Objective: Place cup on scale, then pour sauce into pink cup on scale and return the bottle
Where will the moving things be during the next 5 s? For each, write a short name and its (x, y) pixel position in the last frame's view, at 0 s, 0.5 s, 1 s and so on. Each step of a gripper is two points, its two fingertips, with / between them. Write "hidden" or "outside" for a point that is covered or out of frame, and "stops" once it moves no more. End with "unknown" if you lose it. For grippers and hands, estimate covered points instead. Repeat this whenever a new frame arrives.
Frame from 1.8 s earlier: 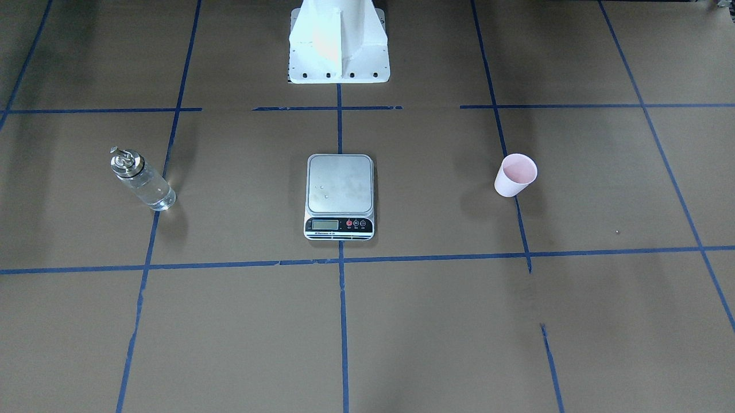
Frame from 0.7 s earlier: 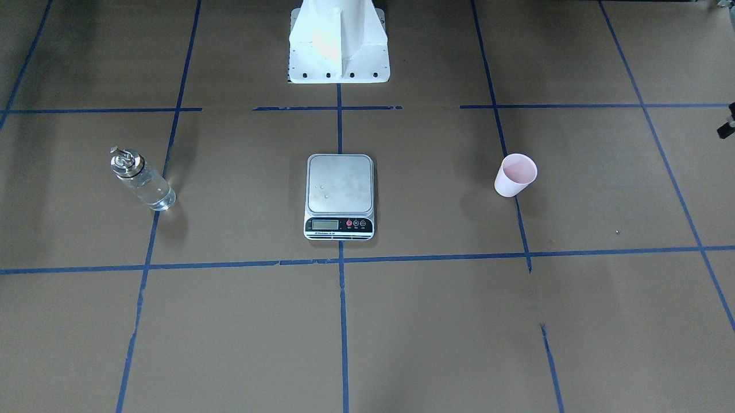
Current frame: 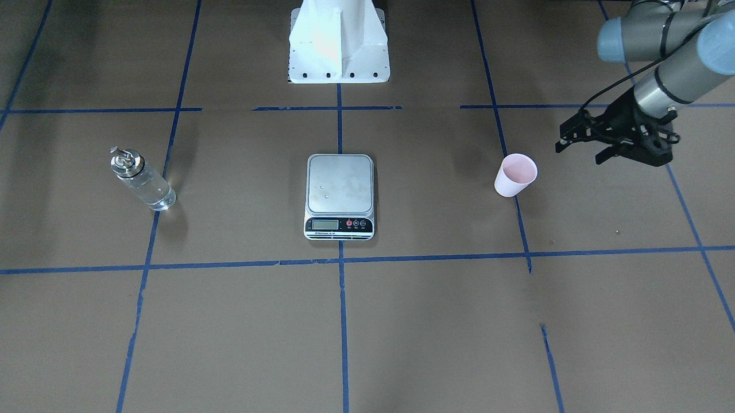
pink cup: (516, 176) (516, 176) (515, 174) (514, 173) (479, 168) (405, 159) (361, 160) (342, 170) stops
robot's left gripper: (596, 160)/(559, 149) (555, 172)/(520, 164) (548, 173)/(516, 166) (538, 173)/(518, 169) (526, 168)/(525, 168) (438, 153)/(437, 153) (364, 155)/(363, 155) (357, 163)/(356, 163) (359, 163)/(352, 164) (402, 154)/(380, 152) (558, 177)/(534, 171)

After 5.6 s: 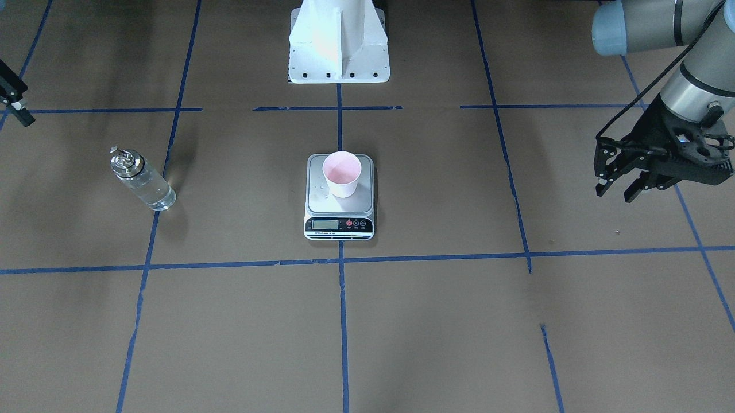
robot's left gripper: (625, 198)/(598, 192) (650, 208)/(623, 202) (665, 217)/(637, 211) (680, 234)/(651, 227) (694, 242)/(664, 234) (697, 242)/(667, 234) (701, 243)/(671, 235) (703, 243)/(672, 235) (704, 244)/(673, 236) stops
robot's right gripper: (30, 125)/outside (70, 115)/(23, 129) (101, 114)/(55, 126) (147, 123)/(102, 131) (172, 137)/(129, 143) (171, 156)/(128, 159) (167, 164)/(124, 166) (175, 171)/(133, 172) (172, 176)/(129, 176) (165, 182)/(122, 181) (173, 189)/(130, 188)

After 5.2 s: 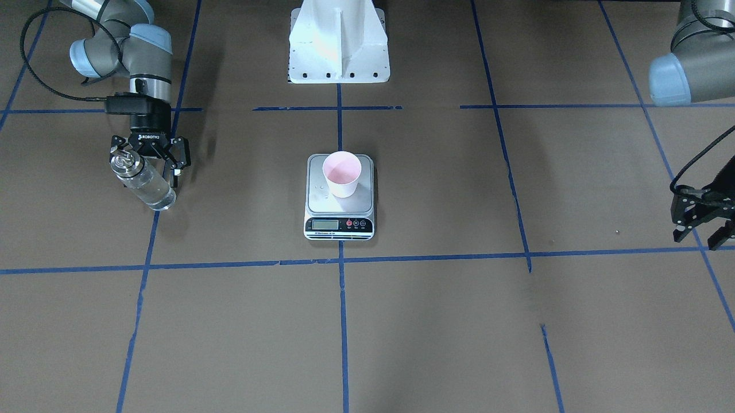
clear glass bottle with metal spout: (144, 180) (152, 183) (160, 185) (180, 187) (224, 186) (235, 183) (246, 180) (256, 177) (261, 176) stops
robot's right gripper: (173, 190)/(130, 189) (164, 195)/(132, 194) (165, 202)/(133, 201) (197, 204)/(163, 203) (242, 204)/(208, 200) (250, 198)/(220, 192) (254, 191)/(230, 184) (257, 187)/(238, 181) (256, 188)/(241, 182) stops

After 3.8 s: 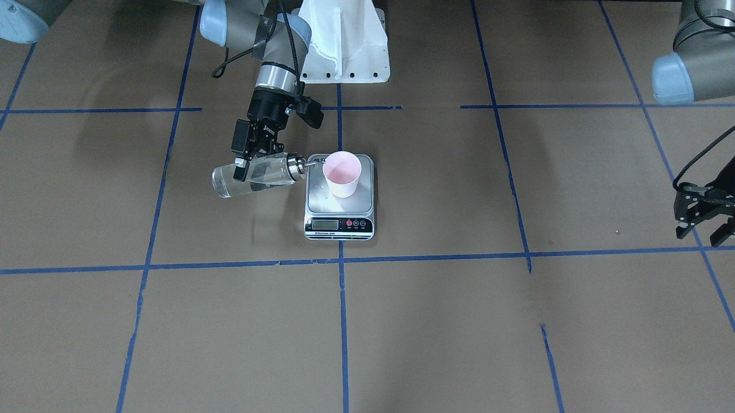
clear glass bottle with metal spout: (261, 176) (262, 176) (263, 176) (264, 176) (262, 175) (255, 171) (249, 166) (237, 167) (223, 170) (193, 175) (173, 182)
robot's right gripper: (256, 188)/(240, 181) (255, 189)/(243, 183) (254, 189)/(245, 183) (254, 188)/(250, 182) (250, 189)/(248, 182) (246, 189)/(246, 182) (240, 182)/(237, 174) (236, 183)/(218, 172) (238, 187)/(206, 183) (210, 194)/(176, 191) (189, 200)/(158, 196)

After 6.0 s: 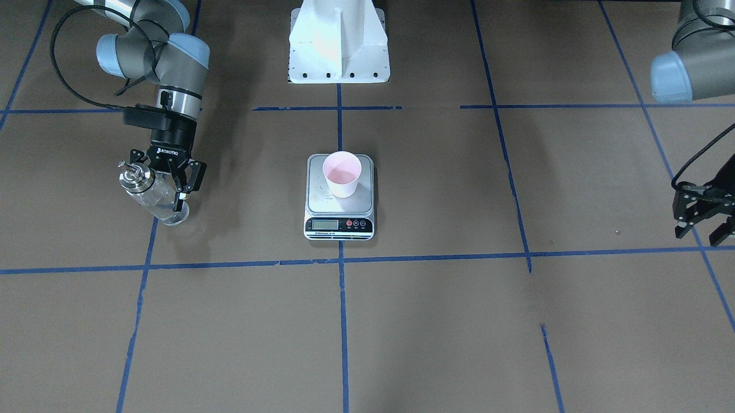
robot's left gripper: (710, 242)/(678, 234) (710, 242)/(678, 234) (710, 242)/(678, 234) (710, 242)/(678, 234) (710, 242)/(678, 235) (710, 242)/(678, 235) (712, 241)/(679, 234) (712, 241)/(678, 233) (710, 241)/(678, 233) (707, 240)/(676, 231) (732, 236)/(701, 227)
robot's right gripper: (175, 212)/(146, 206) (165, 212)/(136, 206) (172, 209)/(143, 204) (174, 208)/(145, 203) (179, 204)/(138, 197) (184, 189)/(143, 183) (169, 167)/(127, 164) (131, 160)/(88, 160) (78, 184)/(30, 184) outside outside

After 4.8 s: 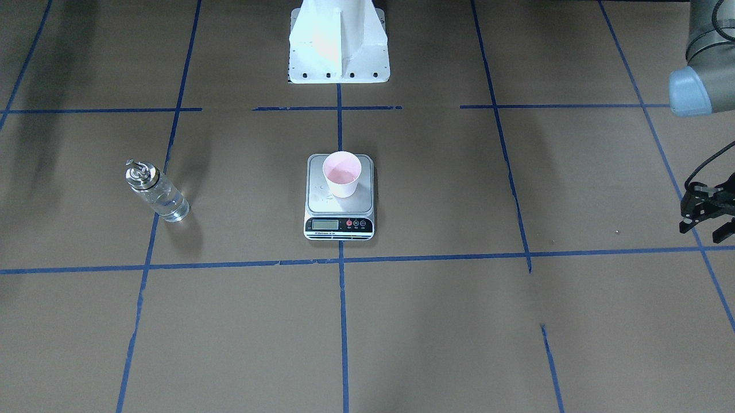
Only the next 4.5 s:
robot's left gripper: (719, 238)/(688, 229) outside/(708, 225) outside/(710, 220) outside/(708, 211) outside/(722, 202) outside outside outside stops

